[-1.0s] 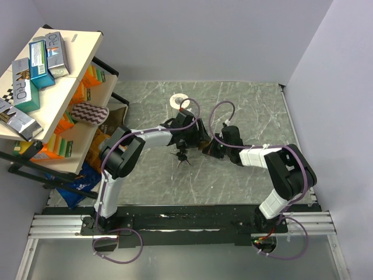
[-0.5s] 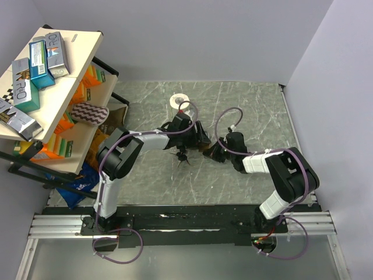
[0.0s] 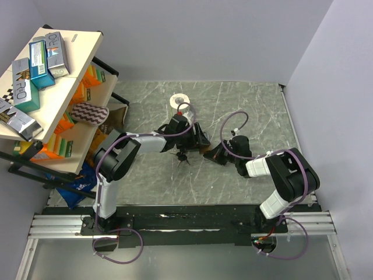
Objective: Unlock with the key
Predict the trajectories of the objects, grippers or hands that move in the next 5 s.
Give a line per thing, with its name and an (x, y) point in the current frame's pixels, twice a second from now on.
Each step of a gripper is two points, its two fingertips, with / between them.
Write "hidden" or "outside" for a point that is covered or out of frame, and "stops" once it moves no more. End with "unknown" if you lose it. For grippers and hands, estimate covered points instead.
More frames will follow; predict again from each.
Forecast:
brass padlock: (204, 144) (203, 144) (203, 143) (205, 146) (208, 151) (204, 154) (198, 163) (194, 168) stops
robot's left gripper: (200, 148)/(210, 145) (200, 147)/(209, 144) (199, 145)/(208, 142) (196, 151)/(206, 149) (202, 151)/(203, 151) (197, 155)/(197, 155) (197, 153)/(198, 153) (194, 150)/(194, 150) (185, 155)/(197, 162) (184, 166)/(198, 175) (190, 169)/(201, 177)
robot's right gripper: (205, 154)/(205, 154) (204, 152)/(204, 152) (204, 151)/(204, 151) (210, 149)/(215, 152) (212, 137)/(220, 139) (216, 142)/(227, 144) (208, 135)/(216, 135) (205, 145)/(212, 146) (208, 143)/(217, 143) (212, 148)/(223, 149) (219, 142)/(231, 143)

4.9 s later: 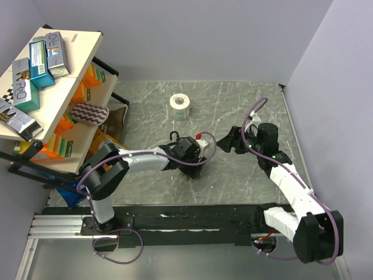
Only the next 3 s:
brass padlock: (194, 170) hidden hidden (203, 136) stops
robot's left gripper: (188, 167)/(198, 176) (193, 171)/(204, 179) (207, 158)/(220, 161) (198, 138)/(210, 137) (195, 136)/(211, 135) (205, 105)/(223, 108) (154, 97)/(173, 94)
robot's right gripper: (217, 143)/(229, 143) (221, 146)/(234, 147) (230, 144)/(245, 146) (231, 141)/(246, 143) (230, 141)/(245, 143) (232, 129)/(248, 132) (241, 122)/(260, 122)

